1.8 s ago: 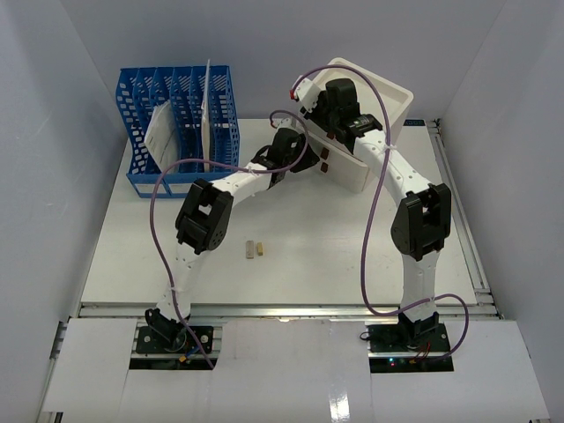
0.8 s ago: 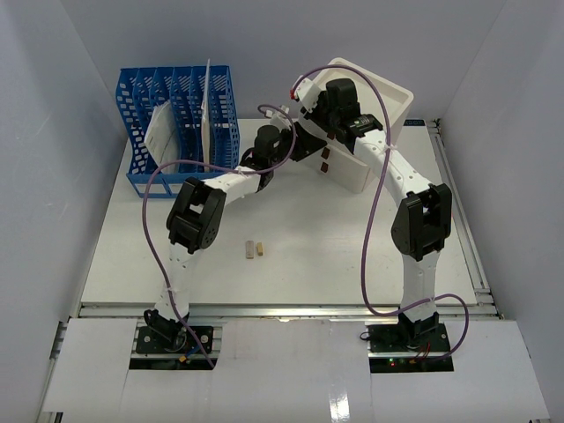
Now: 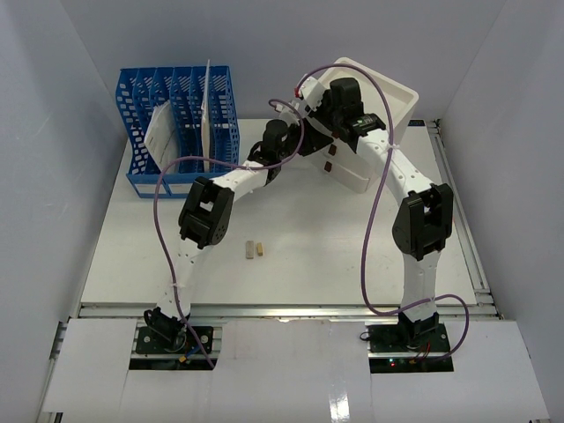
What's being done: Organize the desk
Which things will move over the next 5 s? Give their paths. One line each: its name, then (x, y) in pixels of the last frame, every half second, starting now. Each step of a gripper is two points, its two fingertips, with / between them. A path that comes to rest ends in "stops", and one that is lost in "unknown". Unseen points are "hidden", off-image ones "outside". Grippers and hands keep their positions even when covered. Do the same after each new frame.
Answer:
cream three-drawer organizer: (359, 125) (359, 125) (354, 127) (347, 129) stops
cream drawer with brown handle: (342, 160) (342, 160) (340, 162) (335, 165) stops
robot's left gripper: (328, 141)/(332, 139) (310, 178)/(323, 177) (315, 169)/(327, 172) (320, 174)/(328, 177) (317, 181)/(317, 181) (306, 197)/(310, 199) (316, 178)/(328, 181) (322, 183)/(322, 183) (311, 189)/(318, 191) (318, 177)/(330, 183) (322, 180)/(322, 180)
robot's right gripper: (322, 116)/(327, 109) (322, 118)/(327, 111) (318, 122)/(323, 115) (312, 128)/(316, 122) stops

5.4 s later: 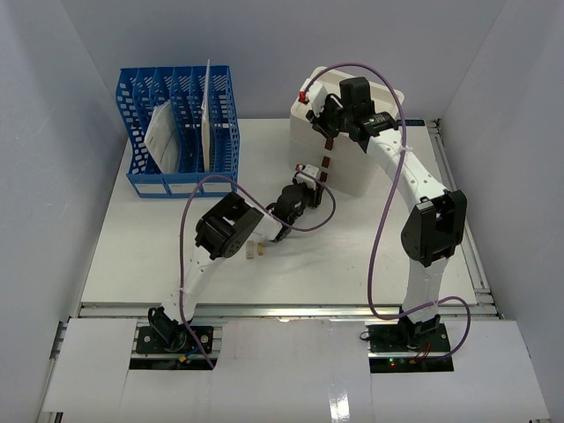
cream drawer with brown handle: (332, 167) (334, 166) (328, 174) (322, 182) stops
robot's left gripper: (314, 180)/(324, 185) (320, 173)/(327, 176) (323, 175)/(324, 175) (310, 196)/(310, 197) (305, 186)/(325, 196) (275, 190)/(299, 206) (222, 240)/(244, 245) (214, 255)/(236, 250) (215, 261)/(238, 253) (221, 271)/(244, 261) (237, 264)/(258, 251)
robot's right gripper: (315, 127)/(318, 122) (316, 126)/(320, 121) (317, 125)/(321, 120) (318, 125)/(321, 119) (323, 136)/(339, 113) (316, 159)/(330, 130) (272, 252)/(283, 234) (252, 256)/(263, 246) (257, 251)/(259, 249) (282, 212)/(284, 209) (318, 186)/(333, 165)

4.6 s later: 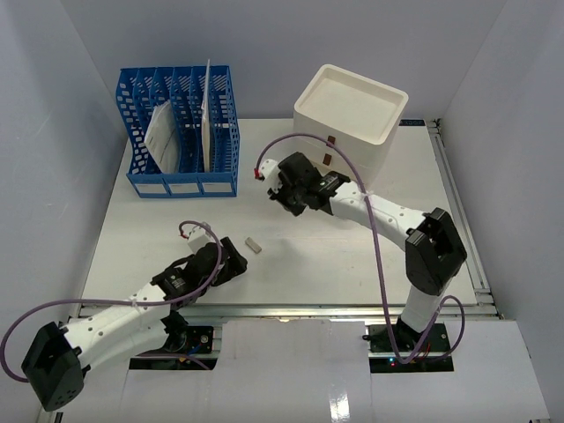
cream drawer with brown handle: (321, 184) (321, 184) (321, 184) (321, 184) (321, 184) (321, 184) (327, 176) (333, 168) (338, 162) stops
grey rectangular eraser: (253, 245) hidden hidden (253, 245) (267, 228) (308, 172) hidden hidden hidden hidden hidden
robot's left gripper: (222, 271)/(245, 261) (238, 263)/(259, 250) (249, 249)/(265, 237) (252, 245)/(263, 238) (258, 243)/(263, 241) (305, 175)/(309, 171) (297, 171)/(317, 159) (249, 210)/(268, 219) (240, 236)/(258, 241) (247, 231)/(267, 238) (233, 219)/(255, 231)
robot's right gripper: (286, 207)/(288, 204) (317, 187)/(333, 165) (314, 209)/(327, 182) (324, 234)/(335, 208) (330, 232)/(340, 206) (337, 228)/(348, 203) (336, 239)/(342, 214) (307, 215)/(307, 215) (331, 188)/(343, 167) (319, 205)/(326, 177) (342, 192)/(345, 186)

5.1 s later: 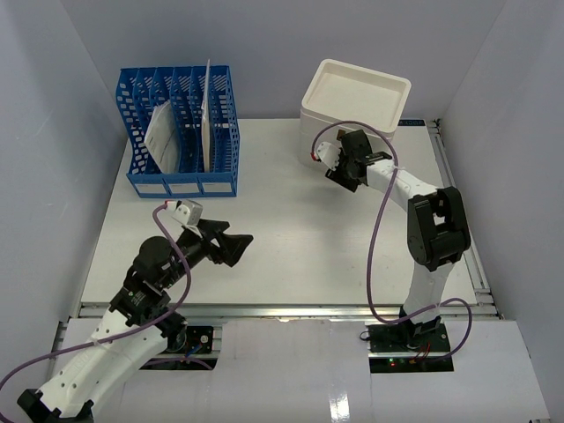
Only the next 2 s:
robot's left gripper: (229, 223)/(251, 234) (224, 229)/(247, 240) (220, 233)/(242, 244) (213, 230)/(235, 243) (195, 238)/(216, 253)
robot's right gripper: (349, 183)/(356, 170) (340, 178)/(347, 160) (339, 159)/(352, 140) (342, 190)/(359, 164) (371, 210)/(399, 191)

